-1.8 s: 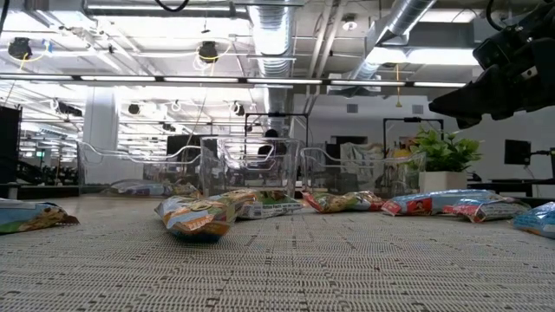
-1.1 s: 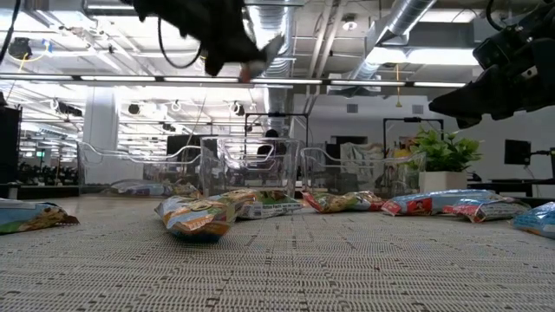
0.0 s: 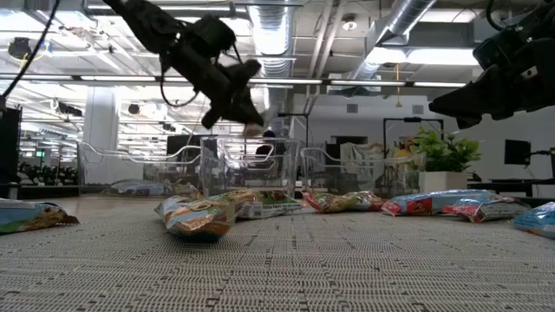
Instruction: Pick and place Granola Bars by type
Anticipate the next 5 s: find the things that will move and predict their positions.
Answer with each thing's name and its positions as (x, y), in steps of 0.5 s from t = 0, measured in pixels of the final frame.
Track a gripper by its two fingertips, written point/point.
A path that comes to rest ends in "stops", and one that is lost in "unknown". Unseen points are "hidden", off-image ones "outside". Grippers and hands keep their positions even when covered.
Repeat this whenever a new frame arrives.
red-trimmed granola bar: (259, 122) (257, 151) (256, 180) (255, 192) stops
robot's left gripper: (260, 127)/(262, 125) (256, 150)/(262, 145) (266, 133)/(272, 124) (273, 72)/(277, 61) (263, 34)/(262, 17) (186, 17)/outside outside (29, 82)/outside outside outside outside

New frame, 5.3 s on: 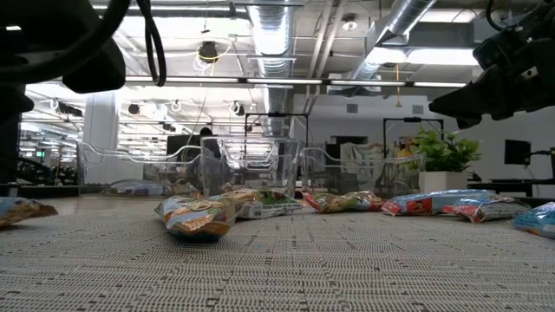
blue and green granola bar: (17, 211) hidden hidden hidden hidden (322, 45) (338, 60) (344, 111) (341, 170) (338, 193) (338, 193)
robot's left gripper: outside outside outside outside outside (327, 39)/(328, 38) (336, 52)/(336, 52) (349, 108)/(349, 108) (344, 119)/(349, 117) (350, 112)/(355, 108) (365, 32)/(369, 25)

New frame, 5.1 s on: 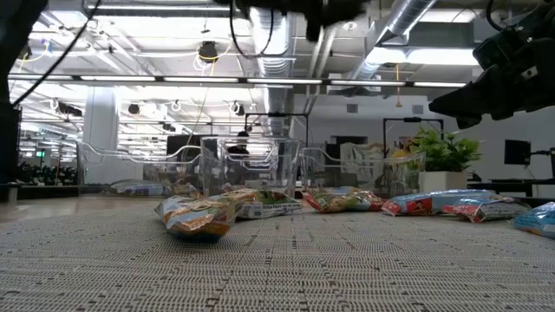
orange and blue granola bar: (196, 218) (196, 218) (196, 218) (196, 218) (199, 218) (204, 218) (209, 218) (244, 177) (298, 109) (353, 40) (363, 33)
robot's left gripper: (367, 8)/outside outside (214, 14)/(186, 5) (153, 40)/(121, 33) (167, 105)/(135, 106) (195, 175)/(154, 186) (220, 213)/(157, 236) (186, 227)/(170, 232) (324, 98)/(319, 99) (389, 7)/(391, 4) (369, 24)/(372, 22)

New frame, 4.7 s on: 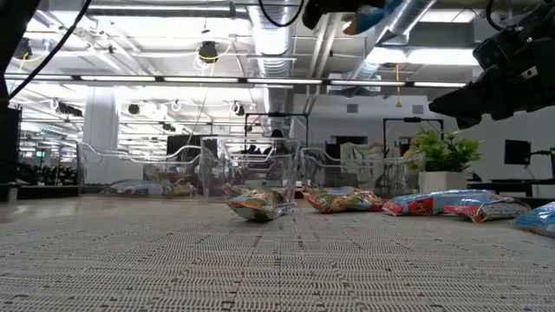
orange and blue granola bar: (375, 13) (356, 47) (353, 88) (361, 134) (370, 181) (371, 190) stops
robot's left gripper: (381, 8)/(384, 5) (358, 42)/(360, 40) (338, 111)/(340, 110) (339, 126)/(345, 124) (346, 122)/(354, 117) (347, 89)/(354, 82) (295, 79)/(301, 70) (209, 99)/(215, 83) (163, 97)/(167, 78) (168, 125)/(178, 112) (243, 136)/(260, 127)

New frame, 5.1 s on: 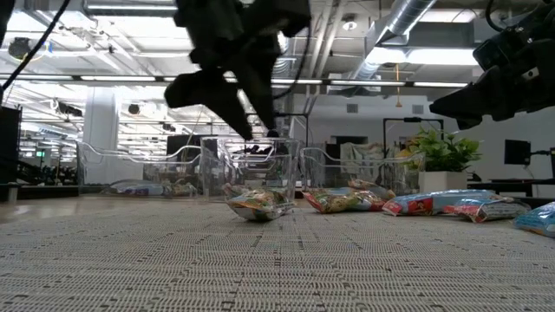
green and white granola bar: (260, 205) (260, 205) (268, 207) (269, 207) (278, 197) (324, 170) (344, 207) stops
red and green granola bar: (343, 202) (343, 202) (343, 202) (343, 202) (351, 201) (370, 202) stops
robot's left gripper: (252, 140)/(269, 131) (241, 151)/(262, 144) (254, 200)/(277, 194) (257, 211)/(286, 205) (268, 208)/(274, 206) (339, 129)/(347, 122) (370, 60)/(376, 51) (350, 83)/(358, 75) (342, 163)/(379, 132) (320, 186)/(361, 163) (323, 216)/(369, 195)

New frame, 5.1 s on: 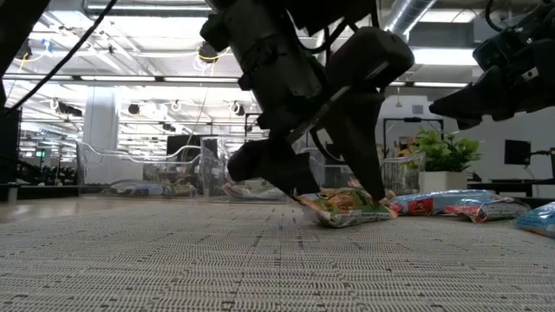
green and white granola bar: (346, 208) (343, 207) (341, 207) (382, 198) (422, 139) (442, 10) (405, 36) (361, 70) (331, 106) (324, 126) (334, 192)
blue and red granola bar: (437, 203) (437, 203) (437, 203) (449, 204) stops
red and white granola bar: (487, 209) (487, 209) (487, 209) (502, 211) stops
blue granola bar: (538, 220) (538, 220) (538, 220) (550, 223) stops
robot's left gripper: (328, 225)/(374, 205) (316, 228)/(341, 221) (320, 228)/(330, 226) (374, 213)/(385, 206) (421, 145)/(431, 135) (439, 22)/(445, 9) (415, 27)/(418, 18) (360, 76)/(362, 70) (336, 108)/(338, 104) (322, 129)/(325, 127) (324, 127)/(332, 121)

